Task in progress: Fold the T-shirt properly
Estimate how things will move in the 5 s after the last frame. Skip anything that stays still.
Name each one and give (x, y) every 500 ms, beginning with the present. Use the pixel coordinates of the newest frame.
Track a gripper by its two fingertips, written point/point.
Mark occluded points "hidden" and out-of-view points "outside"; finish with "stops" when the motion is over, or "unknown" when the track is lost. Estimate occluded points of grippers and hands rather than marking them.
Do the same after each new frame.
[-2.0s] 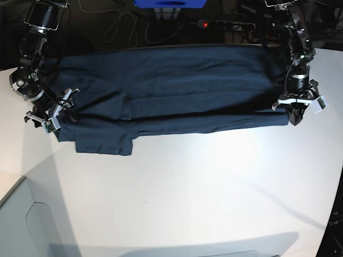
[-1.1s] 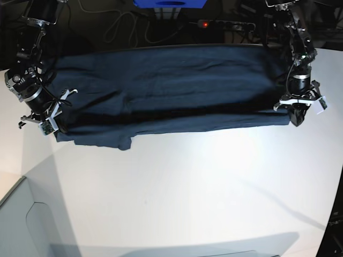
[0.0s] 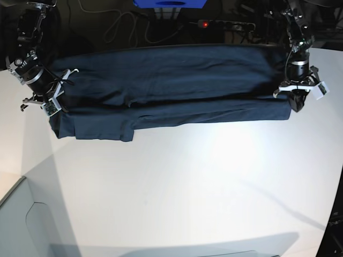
robot's left gripper: (304, 107)/(303, 108) (300, 104)/(300, 105) (296, 95)/(296, 96) (294, 91)/(293, 92) (293, 95)/(293, 96) (293, 96)/(292, 96) (293, 96)/(292, 96) (293, 96)/(292, 96) (293, 97)/(292, 97) (293, 98)/(293, 99) (293, 100)/(293, 101)
robot's right gripper: (60, 116)/(60, 116) (49, 112)/(49, 113) (52, 113)/(50, 114) (63, 120)/(50, 127) (73, 146)/(56, 153) (79, 144)/(65, 148) (76, 144)/(76, 144) (70, 146)/(70, 146) (75, 116)/(75, 116) (76, 137)/(65, 142) (87, 148)/(76, 151)

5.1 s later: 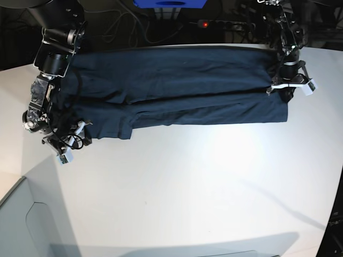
robot's left gripper: (293, 100)/(293, 101) (293, 100)/(293, 100) (293, 100)/(293, 101) (293, 100)/(293, 101) (293, 101)/(292, 101) (295, 105)/(294, 106) (295, 105)/(294, 106) (303, 116)/(302, 116) (299, 105)/(299, 106) (295, 97)/(295, 98) (298, 89)/(291, 95)
robot's right gripper: (84, 146)/(73, 150) (79, 142)/(68, 145) (76, 140)/(75, 140) (73, 141)/(72, 142) (74, 111)/(73, 112) (73, 88)/(73, 89) (58, 83)/(57, 84) (58, 81)/(57, 81) (61, 73)/(60, 73) (62, 90)/(62, 90) (66, 105)/(65, 105)

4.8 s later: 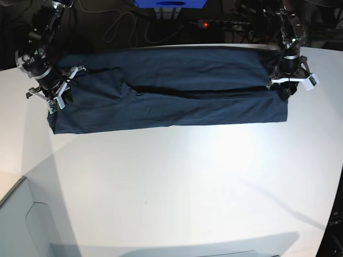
robot's left gripper: (297, 92)/(291, 98) (300, 93)/(293, 98) (300, 90)/(293, 95) (299, 84)/(288, 92) (299, 83)/(292, 89) (293, 89)/(292, 89) (297, 102)/(296, 102) (293, 99)/(292, 99) (289, 94)/(288, 94) (293, 89)/(287, 93) (299, 78)/(293, 82)
robot's right gripper: (65, 105)/(64, 105) (67, 107)/(67, 107) (67, 109)/(67, 109) (67, 109)/(67, 109) (68, 109)/(67, 109) (68, 109)/(67, 109) (67, 111)/(67, 111) stops

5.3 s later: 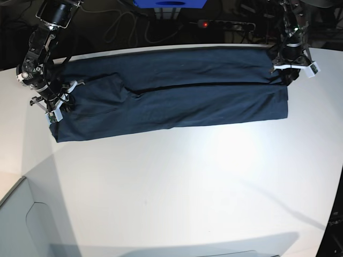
dark blue T-shirt: (165, 91) (165, 91) (165, 91) (165, 91) (163, 91) (155, 93) (141, 93) (135, 94) (133, 94) stops
robot's left gripper: (299, 77)/(293, 82) (300, 81)/(293, 86) (299, 81)/(285, 90) (296, 81)/(287, 87) (286, 85)/(284, 86) (256, 108)/(254, 108) (172, 106)/(170, 105) (154, 111)/(152, 110) (152, 114)/(150, 113) (144, 112)/(138, 109) (183, 111)/(172, 108)

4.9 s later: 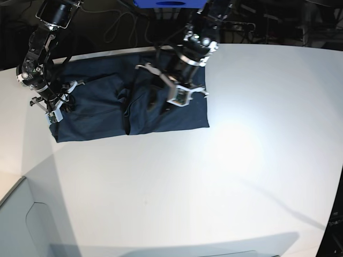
dark blue T-shirt: (131, 94) (131, 94) (131, 94) (131, 94) (131, 94) (132, 94) (134, 94) (144, 95) (159, 94) (164, 93) (166, 93)
robot's left gripper: (174, 115)/(163, 112) (165, 88)/(156, 83) (125, 95)/(117, 87) (211, 116)/(201, 113) (261, 113)/(252, 115) (256, 100)/(248, 102) (233, 106)/(225, 107) (227, 107)/(219, 108) (228, 108)/(220, 109) (229, 108)/(220, 109) (244, 111)/(236, 112)
robot's right gripper: (67, 113)/(66, 113) (67, 113)/(66, 113) (67, 113)/(66, 113) (65, 117)/(52, 120) (61, 110)/(45, 111) (62, 110)/(52, 111) (62, 113)/(60, 113) (93, 130)/(91, 131) (173, 107)/(172, 109) (197, 106)/(196, 108) (195, 106)/(193, 108)

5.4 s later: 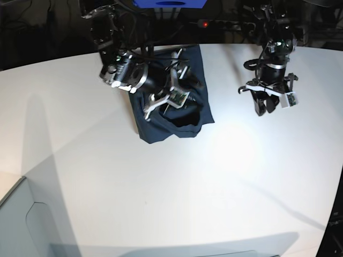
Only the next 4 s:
robot's left gripper: (277, 112)/(268, 114) (284, 110)/(275, 113) (283, 108)/(275, 111) (283, 108)/(275, 111) (284, 108)/(275, 111) (284, 108)/(275, 111) (292, 108)/(284, 112) (275, 121)/(258, 127) (231, 125)/(214, 129)
robot's right gripper: (194, 98)/(184, 113) (166, 103)/(153, 116) (162, 100)/(151, 112) (173, 91)/(172, 92) (187, 70)/(187, 71) (190, 66)/(179, 87) (201, 53)/(193, 73) (187, 82)/(176, 103) (165, 91)/(150, 109)

